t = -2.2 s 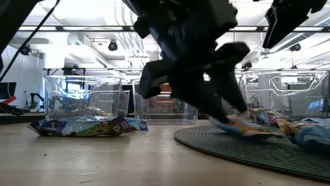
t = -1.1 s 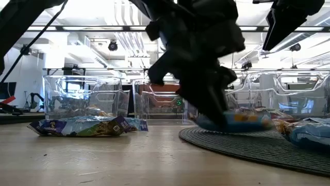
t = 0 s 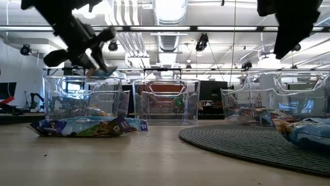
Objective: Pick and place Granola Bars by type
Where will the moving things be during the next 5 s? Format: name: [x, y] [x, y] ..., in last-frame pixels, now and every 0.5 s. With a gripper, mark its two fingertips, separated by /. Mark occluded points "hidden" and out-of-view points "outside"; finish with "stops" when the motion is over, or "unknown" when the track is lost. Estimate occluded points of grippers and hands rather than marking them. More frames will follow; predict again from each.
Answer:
blue and orange granola bar: [102, 72] [102, 117] stops
pale green granola bar: hidden hidden hidden hidden hidden hidden [298, 22] [185, 18] [111, 39] [84, 91] [76, 114]
blue and orange granola bar: [310, 135] [310, 135] [310, 135] [307, 135] [304, 136] [302, 136] stops
robot's left gripper: [103, 70]/[106, 68] [109, 50]/[117, 42] outside outside outside outside [109, 2]/outside [81, 23]/[89, 14] [72, 27]/[79, 19] [59, 35]/[67, 30] [64, 46]/[66, 40]
robot's right gripper: [275, 55]/[277, 59] [317, 6]/[300, 31] outside outside outside outside [329, 33]/outside [167, 18]/[171, 26] [105, 39]/[108, 47] [98, 55]/[107, 64] [147, 48]/[160, 53]

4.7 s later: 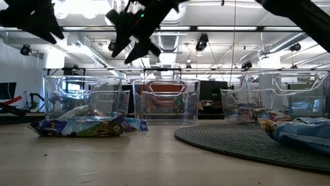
blue and orange granola bar: [301, 136] [301, 136] [301, 136] [280, 118] [227, 75] [174, 31] [112, 59] [104, 114] stops
robot's left gripper: [55, 42]/[61, 38] [66, 49]/[67, 44] [66, 49]/[66, 43] [65, 49]/[63, 44] [63, 51]/[62, 46] [57, 43]/[57, 39] [57, 30]/[59, 23] [57, 30]/[59, 23] [58, 30]/[59, 24] [58, 30]/[58, 24] [54, 32]/[55, 26]
robot's right gripper: [110, 55]/[122, 61] [177, 41]/[195, 48] [255, 46]/[291, 58] [287, 133]/outside [303, 147]/[318, 145] [166, 41]/[173, 46] [106, 53]/[110, 59] [111, 52]/[124, 61] [170, 35]/[187, 40] [278, 48]/[320, 40] [312, 101]/outside

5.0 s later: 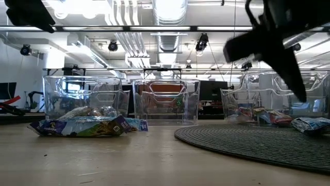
blue and white granola bar: [313, 126] [315, 125] [287, 123] [236, 119] [185, 115] [176, 116] [176, 116] [174, 115] [169, 117] stops
blue and purple granola bar: [112, 124] [112, 124] [112, 124] [112, 124] [112, 124] [112, 124] [112, 124] [112, 124] [112, 124] [111, 124] [119, 116]
round dark woven placemat: [272, 143] [275, 142] [278, 141] stops
robot's left gripper: [54, 32]/[55, 26] [53, 38]/[54, 33] [54, 38]/[55, 32] [56, 36]/[58, 31] [56, 37]/[57, 31] [63, 29]/[58, 20] [61, 29]/[57, 19] [61, 32]/[58, 22] stops
robot's right gripper: [312, 101]/outside [298, 137]/outside [311, 131]/[326, 129] [193, 47]/[199, 49] [166, 58]/[178, 63] [135, 46]/[149, 57] [110, 105]/[118, 102] [114, 114]/[120, 111] [109, 96]/[116, 91] [112, 129]/[120, 121] [121, 132]/[126, 130]

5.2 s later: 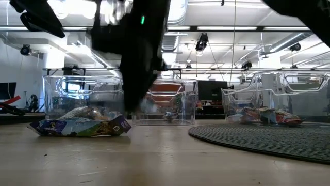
blue and purple granola bar: [129, 106] [142, 86] [166, 111] [171, 119] stops
purple Quaker granola bar: [79, 127] [79, 127] [79, 127] [79, 127] [80, 127] [90, 109] [134, 65] [156, 95] [154, 117] stops
robot's left gripper: [62, 32]/[59, 23] [64, 32]/[61, 23] [64, 32]/[62, 24] [63, 32]/[60, 23] [62, 33]/[59, 25] [62, 35]/[59, 27] [64, 35]/[62, 27] [66, 34]/[64, 26] [67, 23]/[63, 13] [60, 6]/outside outside
robot's right gripper: [128, 111]/[131, 110] [159, 54]/[165, 55] [140, 37]/[152, 43] [64, 70]/[81, 75] [64, 131]/[87, 126] [109, 135]/[113, 133] [160, 32]/[162, 33] [159, 45]/[171, 49] outside outside outside

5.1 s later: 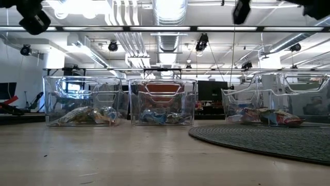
robot's left gripper: outside outside [63, 3]/outside [72, 24]/[63, 12] [74, 58]/[77, 50] [73, 63]/[78, 56] [71, 64]/[76, 57] [82, 56]/[84, 48] [84, 50]/[82, 44] [83, 46]/[78, 39] [83, 47]/[78, 40]
robot's right gripper: outside outside/[254, 2] outside/[264, 7] outside/[268, 2] outside/[267, 4] [267, 15]/[262, 22] [262, 39]/[259, 44] stops

